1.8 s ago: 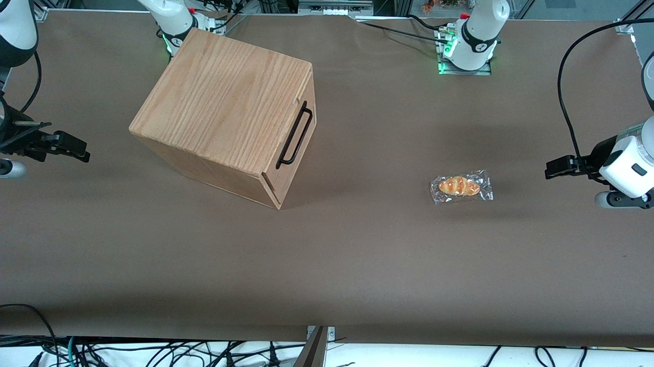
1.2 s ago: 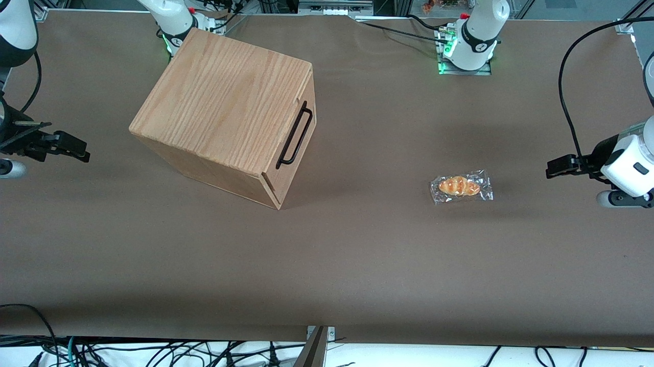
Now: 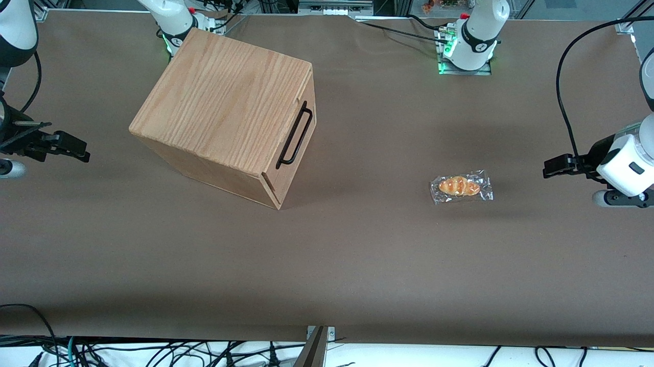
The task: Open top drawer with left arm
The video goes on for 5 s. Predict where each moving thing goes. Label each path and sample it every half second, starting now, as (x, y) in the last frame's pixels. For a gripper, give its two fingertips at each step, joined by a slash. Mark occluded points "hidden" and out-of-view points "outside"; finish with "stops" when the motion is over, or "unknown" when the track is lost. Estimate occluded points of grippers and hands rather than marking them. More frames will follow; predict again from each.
gripper: (547, 174)/(587, 173) (547, 174)/(587, 173) (529, 171)/(567, 173) (478, 163)/(516, 165) (434, 151)/(472, 150) (382, 132)/(419, 132) (355, 129)/(391, 131) (325, 134)/(359, 136) (310, 138)/(342, 141) (302, 136)/(334, 139) (301, 138)/(332, 142)

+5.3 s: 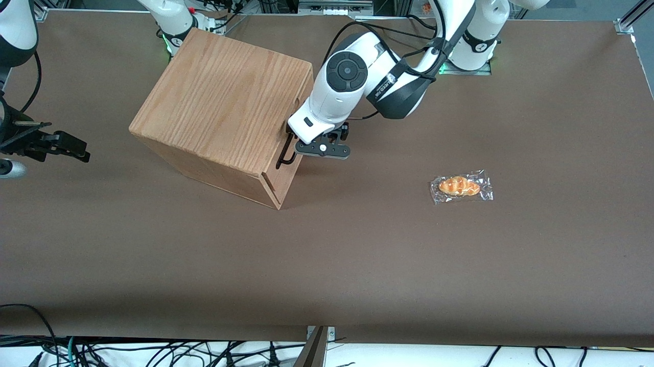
wooden top drawer with black handle: (234, 115) (234, 115) (234, 115) (234, 115) (237, 116) (245, 119) (253, 122) (261, 125) (269, 127) (272, 128) (276, 129)
gripper: (297, 136)/(329, 140) (297, 138)/(328, 141) (298, 139)/(329, 142) (299, 139)/(330, 143) (301, 142)/(332, 145) (308, 146)/(339, 148) (315, 149)/(346, 151) (324, 155)/(356, 156) (330, 159)/(362, 159) (333, 159)/(364, 159) (337, 162)/(369, 162)

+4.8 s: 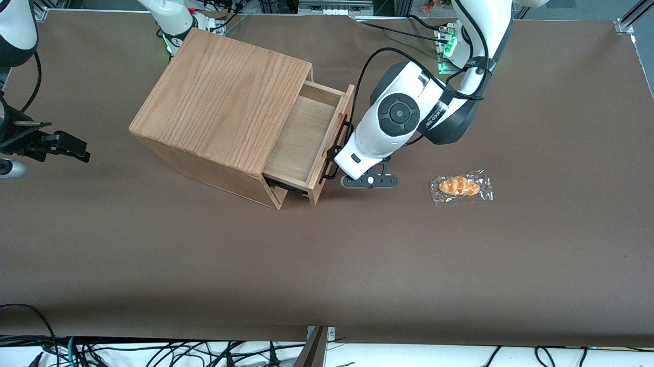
wooden top drawer with black handle: (276, 129) (276, 130) (281, 132) (287, 134) (292, 136) stops
gripper: (337, 161)/(368, 162) (338, 162)/(369, 163) (343, 164)/(375, 165) (348, 167)/(380, 168) (352, 169)/(383, 171) (355, 171)/(387, 173) (362, 165)/(395, 167) (389, 171)/(422, 171) (445, 183)/(479, 180) (495, 187)/(530, 186) (511, 188)/(547, 189)

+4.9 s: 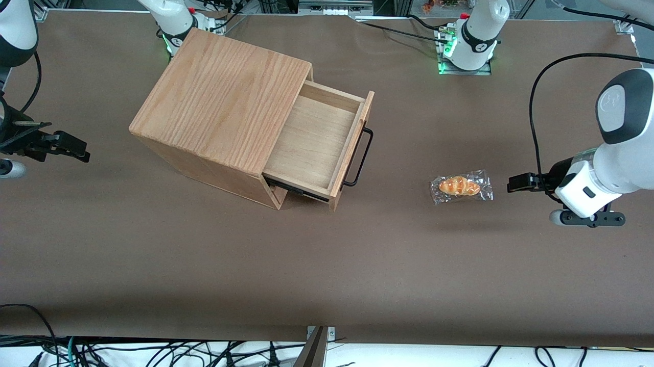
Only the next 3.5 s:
gripper: (510, 188)/(545, 189) (519, 184)/(555, 185) (536, 186)/(574, 186) (545, 189)/(583, 188) stops

